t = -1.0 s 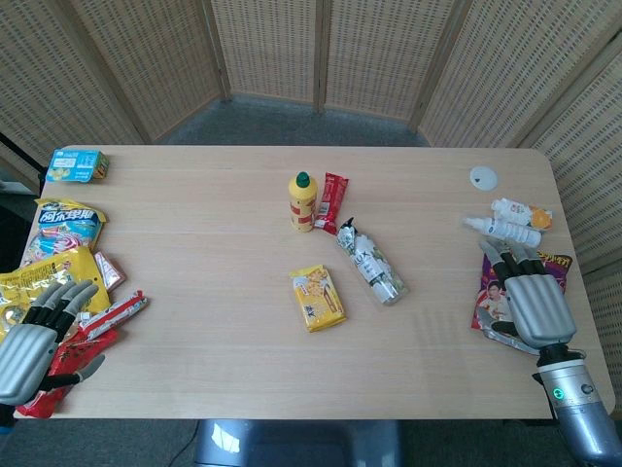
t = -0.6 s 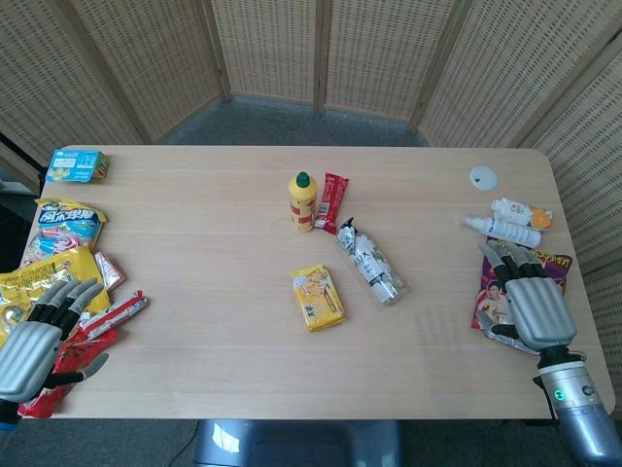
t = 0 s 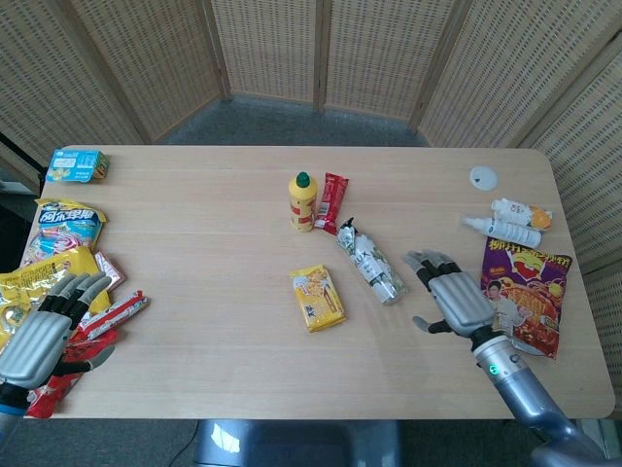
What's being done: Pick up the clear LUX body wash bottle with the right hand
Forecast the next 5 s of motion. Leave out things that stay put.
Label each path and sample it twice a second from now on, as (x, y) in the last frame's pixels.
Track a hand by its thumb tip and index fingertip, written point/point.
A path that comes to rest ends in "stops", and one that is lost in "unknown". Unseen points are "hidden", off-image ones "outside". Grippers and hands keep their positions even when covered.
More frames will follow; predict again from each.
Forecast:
clear LUX body wash bottle: (372, 264) (372, 264) (372, 264) (372, 263) (388, 242) (388, 239) (383, 247) (384, 246) (384, 245) (384, 245) (389, 239)
left hand: (113, 346)/(110, 279) (111, 343)/(106, 276) (113, 341)/(111, 274) (116, 341)/(113, 274) (118, 342)/(116, 275) (118, 344)/(116, 276) (113, 345)/(109, 277) (110, 346)/(105, 277) (108, 347)/(102, 278) (107, 347)/(100, 278) (105, 348)/(96, 279)
right hand: (413, 318)/(404, 257) (361, 321)/(342, 264) (355, 325)/(337, 270) (359, 331)/(343, 277) (381, 320)/(370, 268) (385, 281)/(380, 230) (358, 277)/(369, 228) (357, 271)/(370, 228) (367, 261)/(378, 222) (382, 264)/(386, 219) (388, 260)/(394, 218)

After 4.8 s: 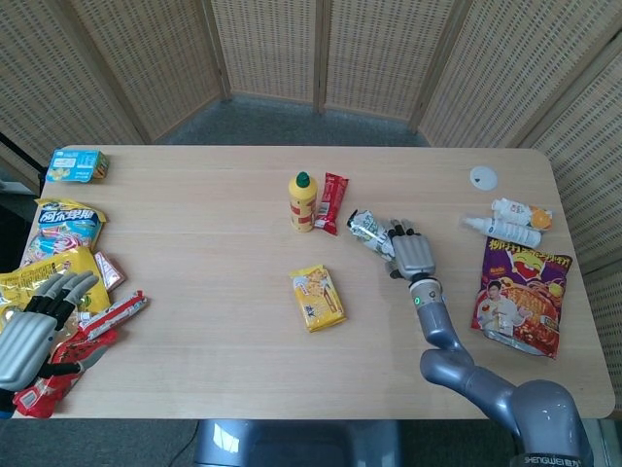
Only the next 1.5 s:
clear LUX body wash bottle: (387, 242) (392, 233) (405, 196) (415, 165)
left hand: (106, 347)/(97, 278) (104, 348)/(95, 279) (100, 354)/(90, 284) (89, 363)/(76, 293)
right hand: (386, 264)/(392, 221) (391, 254)/(397, 214) (398, 220)/(409, 176) (404, 191)/(421, 141)

